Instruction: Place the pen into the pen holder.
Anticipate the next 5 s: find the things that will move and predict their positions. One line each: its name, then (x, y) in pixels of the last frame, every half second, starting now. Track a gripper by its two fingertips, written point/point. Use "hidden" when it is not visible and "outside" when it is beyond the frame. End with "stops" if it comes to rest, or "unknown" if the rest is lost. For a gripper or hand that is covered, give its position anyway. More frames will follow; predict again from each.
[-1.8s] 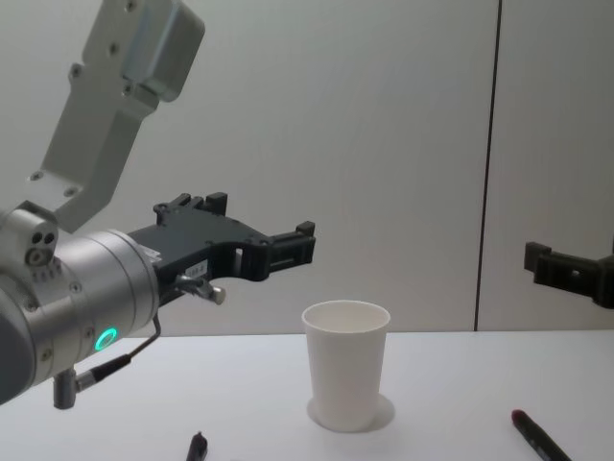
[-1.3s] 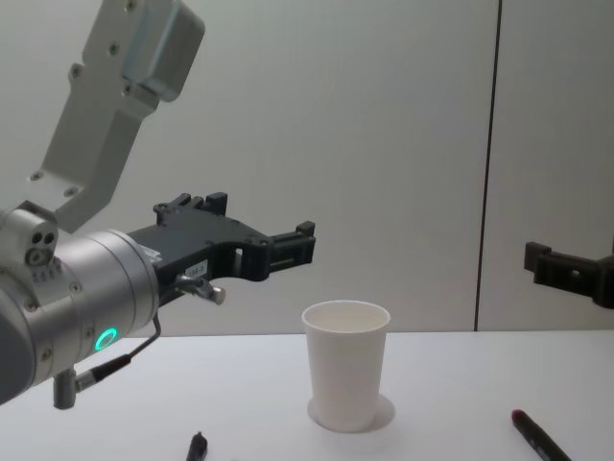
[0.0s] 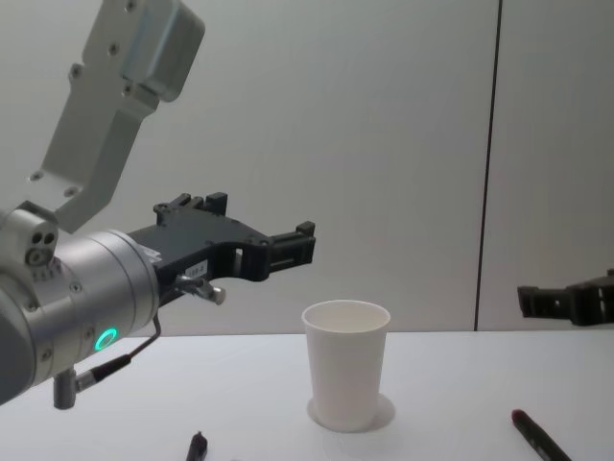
black marker with red ends: (554, 454) (554, 454) (554, 454) (554, 454) (554, 454) (554, 454) (554, 454) (554, 454) (549, 433) (544, 412) (531, 357)
right gripper: (524, 300)/(612, 281) (537, 335)/(612, 317) (526, 360)/(604, 344) (512, 386)/(591, 372) (498, 402)/(574, 392) (495, 411)/(558, 404) (503, 416)/(542, 411) (510, 421)/(526, 419) (505, 392)/(520, 390) (500, 363)/(514, 361) (488, 301)/(502, 298)

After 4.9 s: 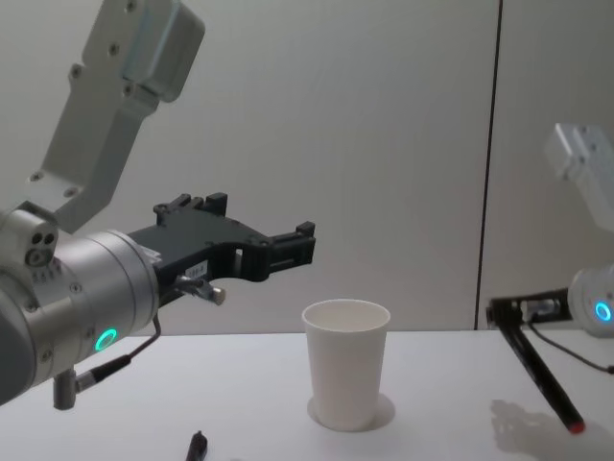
black marker with red ends: (536, 370) (509, 305) (468, 252) (412, 223) (380, 216) (366, 218) (361, 228) (355, 237) (345, 279) (340, 333) (342, 344)
right gripper: (492, 313)/(507, 310) (469, 251)/(485, 249) (433, 194)/(450, 191) (380, 164)/(399, 160) (351, 156)/(371, 152) (340, 157)/(360, 154) (335, 167)/(355, 163) (330, 176)/(351, 172) (321, 182)/(350, 177) (309, 187)/(364, 174) (313, 192)/(381, 177)

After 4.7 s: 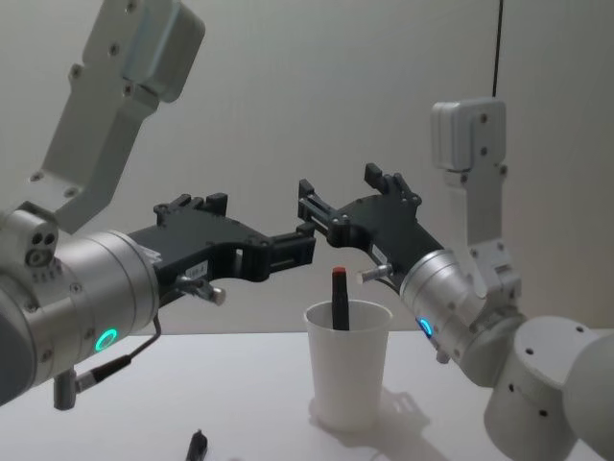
left gripper: (220, 200)/(308, 230) (220, 200)/(308, 230) (220, 200)/(308, 230) (220, 200)/(308, 230) (220, 200)/(308, 230) (220, 200)/(308, 230) (220, 200)/(308, 230) (219, 204)/(306, 234) (199, 244)/(286, 269) (174, 291)/(261, 312) (163, 347)/(252, 363)
right gripper: (305, 188)/(371, 172) (318, 194)/(388, 180) (357, 195)/(425, 185) (412, 202)/(481, 193) (472, 232)/(541, 224) (532, 262)/(602, 256) (567, 283)/(612, 278) (580, 292)/(612, 287) (584, 294)/(612, 289) stops

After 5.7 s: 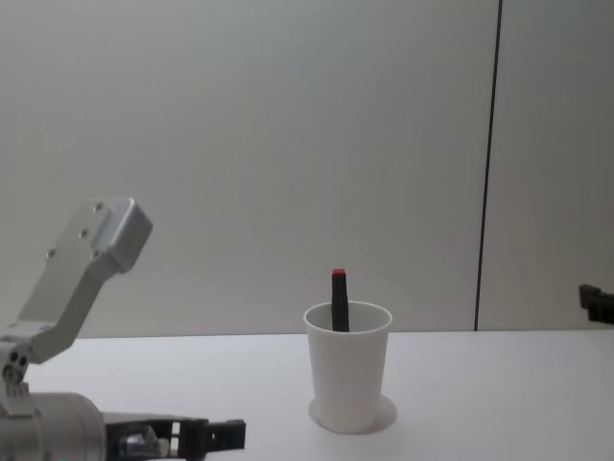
black and clear ballpoint pen: hidden (194, 458) (194, 458) (194, 458) (194, 458) (194, 458) (199, 458) (203, 458) (209, 416) (216, 346) (223, 276)
left gripper: (149, 425)/(239, 433) outside outside outside outside outside outside outside outside outside (200, 286)/(215, 293)

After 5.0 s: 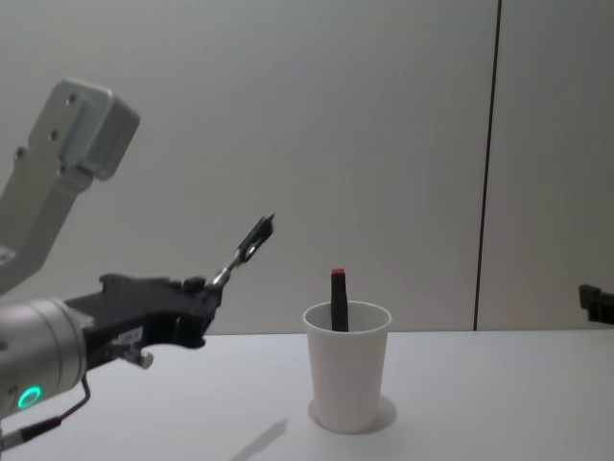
black and clear ballpoint pen: (223, 276) (295, 228) (357, 211) (414, 215) (455, 226) (468, 235) (475, 240) stops
left gripper: (200, 286)/(215, 293) (269, 240)/(284, 249) (330, 223)/(345, 234) (385, 226)/(400, 238) (425, 236)/(439, 251) (437, 246)/(452, 260) (443, 251)/(458, 266) stops
right gripper: (585, 295)/(612, 290) (585, 295)/(612, 290) (585, 295)/(612, 290) (585, 295)/(612, 290) (585, 295)/(612, 290) (585, 295)/(612, 290) (588, 292)/(612, 289) (592, 286)/(612, 288) (591, 285)/(612, 292) (582, 269)/(612, 284) (558, 240)/(597, 265)

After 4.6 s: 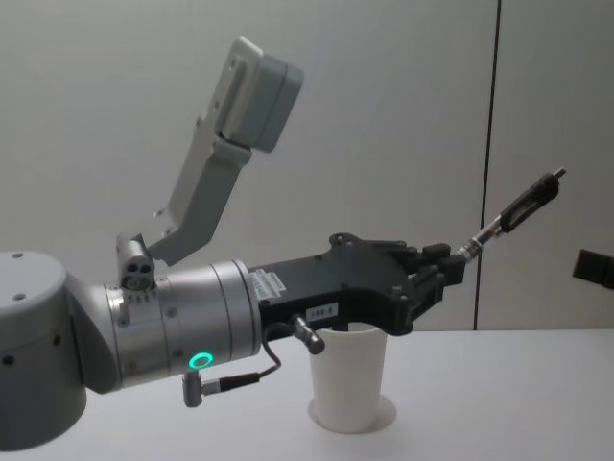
black and clear ballpoint pen: (478, 242) (478, 242) (478, 242) (478, 242) (478, 242) (478, 242) (478, 242) (483, 243) (494, 249) (505, 246) (493, 230)
left gripper: (445, 254)/(460, 268) (445, 254)/(460, 268) (445, 254)/(460, 268) (445, 254)/(460, 268) (445, 254)/(460, 268) (445, 254)/(460, 268) (445, 254)/(460, 268) (442, 251)/(466, 272) (434, 244)/(483, 280) (421, 237)/(493, 290) (421, 237)/(493, 290)
right gripper: (579, 264)/(612, 280) (552, 234)/(592, 261) (526, 203)/(564, 240) (505, 177)/(540, 218) (492, 174)/(524, 215) (488, 184)/(518, 217) (495, 189)/(516, 210) (502, 189)/(514, 202) (504, 190)/(515, 202) (508, 190)/(519, 200) (494, 173)/(507, 180)

